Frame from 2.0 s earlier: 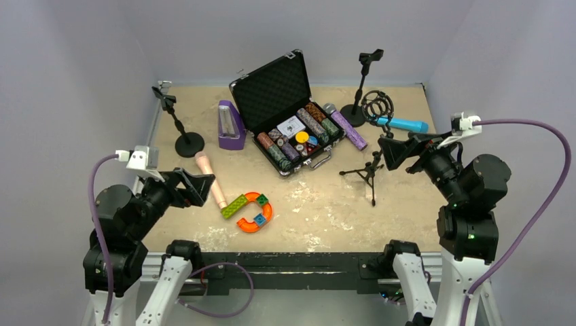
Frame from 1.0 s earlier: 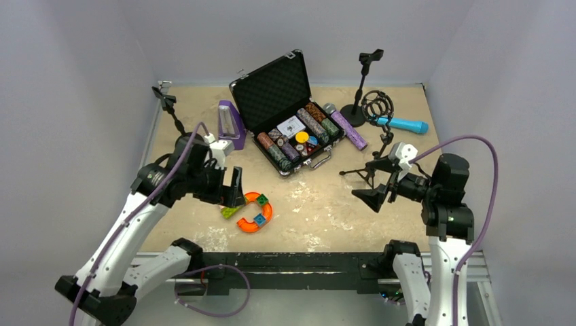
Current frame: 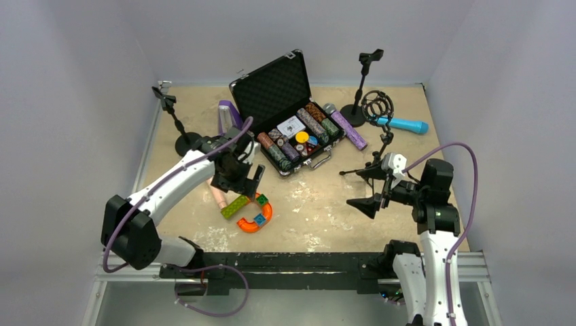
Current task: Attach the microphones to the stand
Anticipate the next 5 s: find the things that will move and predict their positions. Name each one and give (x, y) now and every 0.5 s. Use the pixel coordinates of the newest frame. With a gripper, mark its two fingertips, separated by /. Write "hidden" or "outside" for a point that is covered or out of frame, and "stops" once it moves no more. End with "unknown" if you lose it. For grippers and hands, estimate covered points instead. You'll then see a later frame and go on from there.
pink microphone: (211, 179) (211, 179) (211, 179) (211, 179) (212, 179) (210, 171) (224, 158) (275, 163) (296, 164) (303, 165) (313, 160)
robot's left gripper: (228, 191)/(253, 199) (204, 187)/(230, 178) (201, 185)/(226, 176) (210, 189)/(228, 181) (215, 193)/(222, 189) (209, 183)/(217, 179) (228, 173)/(235, 174) (270, 180)/(275, 186) (289, 180)/(294, 187) (295, 180)/(300, 187) (304, 176)/(309, 184)

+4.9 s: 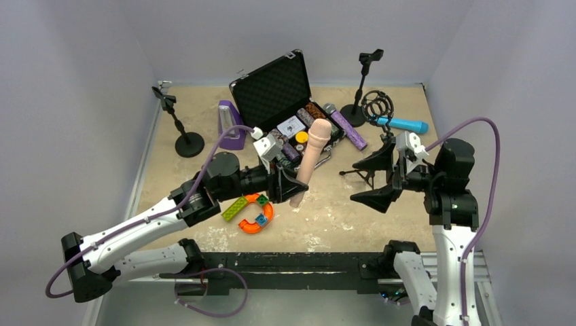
pink microphone: (311, 162) (318, 152) (329, 150) (340, 151) (362, 127) (389, 91) (404, 79) (395, 87) (384, 100) (374, 110) (374, 110)
robot's left gripper: (303, 178)/(308, 185) (310, 168)/(316, 175) (327, 167)/(333, 175) (331, 169)/(337, 176) (309, 165)/(324, 185) (251, 173)/(269, 192) (249, 177)/(269, 194) (248, 177)/(268, 194) (246, 177)/(266, 194) (243, 180)/(263, 197) (195, 155)/(226, 164)
robot's right gripper: (351, 194)/(353, 164) (345, 179)/(348, 155) (333, 152)/(338, 137) (335, 145)/(336, 138) (340, 138)/(342, 130) (381, 86)/(390, 79) (405, 64)/(418, 62) (389, 84)/(400, 82) (371, 108)/(394, 101) (377, 100)/(408, 82) (352, 190)/(361, 154)

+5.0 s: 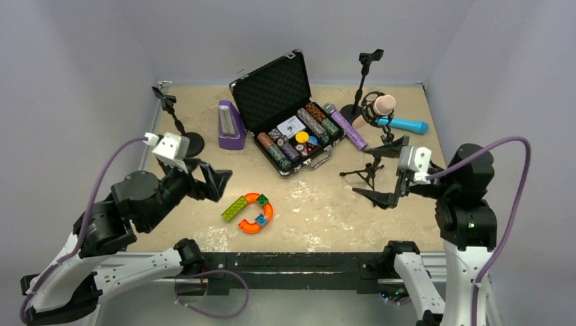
black round-base microphone stand: (179, 124) (179, 124) (179, 124) (179, 124) (182, 124) (184, 122) (212, 149) (248, 178) (276, 182) (296, 184) (298, 185)
robot's left gripper: (201, 159)/(231, 170) (172, 133)/(206, 131) (178, 150)/(204, 144) (168, 122)/(192, 116) (182, 113)/(184, 113) (179, 106)/(182, 106) (212, 140)/(215, 142) (253, 173)/(254, 176) (290, 183)/(290, 186) (310, 176)/(311, 179) (307, 170)/(309, 189)
robot's right gripper: (354, 185)/(364, 149) (345, 209)/(348, 179) stops

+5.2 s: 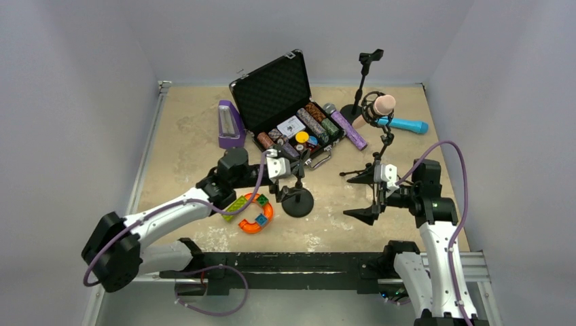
robot's left gripper: (301, 162)/(305, 189) (265, 162)/(277, 193) (236, 173)/(253, 200) (231, 175)/(250, 201) stops
robot's right gripper: (344, 211)/(347, 181) (346, 210)/(351, 180) (365, 202)/(379, 174) (397, 180)/(425, 167) (404, 161)/(431, 159) (399, 140)/(419, 140) (380, 134)/(397, 133) (370, 134)/(384, 133) (363, 138)/(375, 136) (359, 141)/(371, 139) (359, 140)/(369, 139)

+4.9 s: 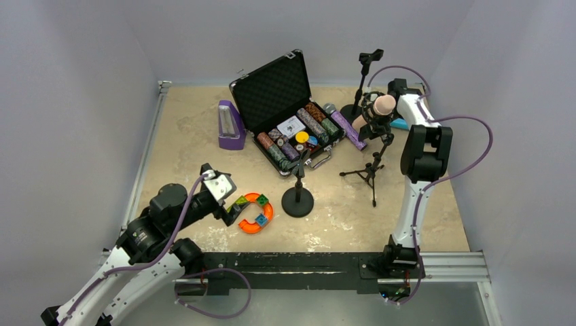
purple glitter microphone: (346, 126) (346, 126) (348, 129) (349, 130) (350, 129) (359, 132) (367, 136) (371, 138) (375, 140) (380, 141) (401, 126)
robot's right gripper: (359, 140)/(370, 139) (359, 141)/(364, 141) (366, 142)/(368, 142) (361, 144)/(371, 142) (362, 149)/(368, 147) (369, 154)/(375, 151) (385, 161)/(392, 158) (382, 150)/(393, 144) (383, 158)/(392, 154) (386, 163)/(392, 160) (400, 148)/(408, 145)

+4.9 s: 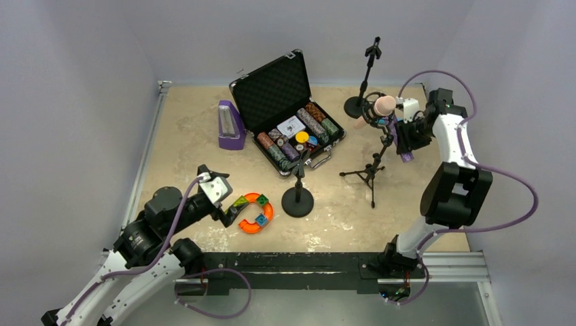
purple glitter microphone: (399, 133) (411, 93) (397, 83) (360, 120) (340, 147) (336, 151) (333, 151) (327, 150) (333, 169) (340, 182) (345, 173)
robot's left gripper: (230, 175)/(248, 201) (229, 175)/(247, 201) (235, 174)/(254, 199) (278, 154)/(287, 179) (325, 148)/(331, 180) (345, 138)/(349, 154) (343, 143)/(347, 156) (330, 140)/(336, 165) (262, 173)/(273, 204) (268, 181)/(284, 204) (274, 154)/(292, 178)
robot's right gripper: (399, 153)/(407, 149) (411, 120)/(422, 117) (414, 100)/(426, 94) (355, 169)/(359, 158) (344, 183)/(344, 173) (342, 187)/(341, 176) (339, 197)/(336, 171) (333, 190)/(332, 179) (341, 203)/(341, 190) (342, 208)/(342, 195) (345, 200)/(345, 187)

